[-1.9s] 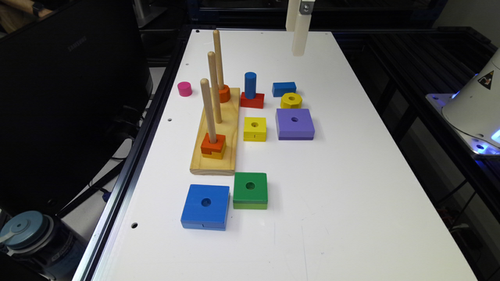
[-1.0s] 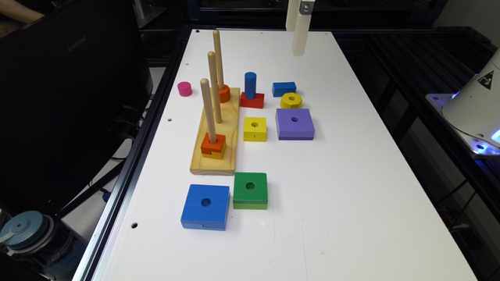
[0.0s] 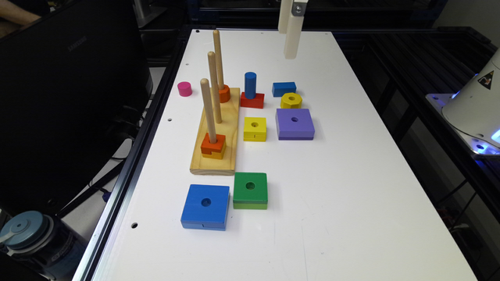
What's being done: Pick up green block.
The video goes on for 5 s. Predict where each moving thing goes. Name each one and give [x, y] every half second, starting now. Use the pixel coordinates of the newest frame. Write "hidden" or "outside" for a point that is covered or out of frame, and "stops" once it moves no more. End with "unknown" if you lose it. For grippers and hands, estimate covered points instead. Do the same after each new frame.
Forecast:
gripper: [287, 39] [278, 47] [269, 62] [264, 67] [265, 86] [249, 98] [248, 113] [248, 121] [247, 137] [246, 141] [247, 153]

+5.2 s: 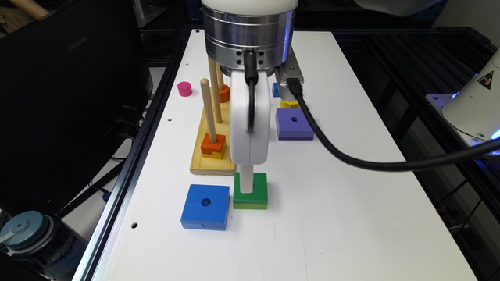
gripper: [247, 154] [246, 165] [246, 171] [245, 174] [245, 183] [244, 184] [244, 184] [244, 184] [244, 184] [244, 183] [243, 178]

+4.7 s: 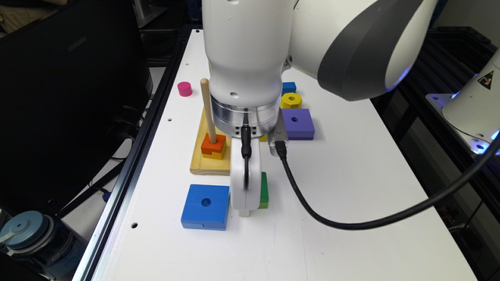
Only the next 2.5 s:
green square block: [251, 190] [249, 182] [249, 172] [251, 156] [256, 130] [258, 106]
gripper: [244, 183] [243, 177] [242, 166] [243, 149] [245, 127] [247, 105]

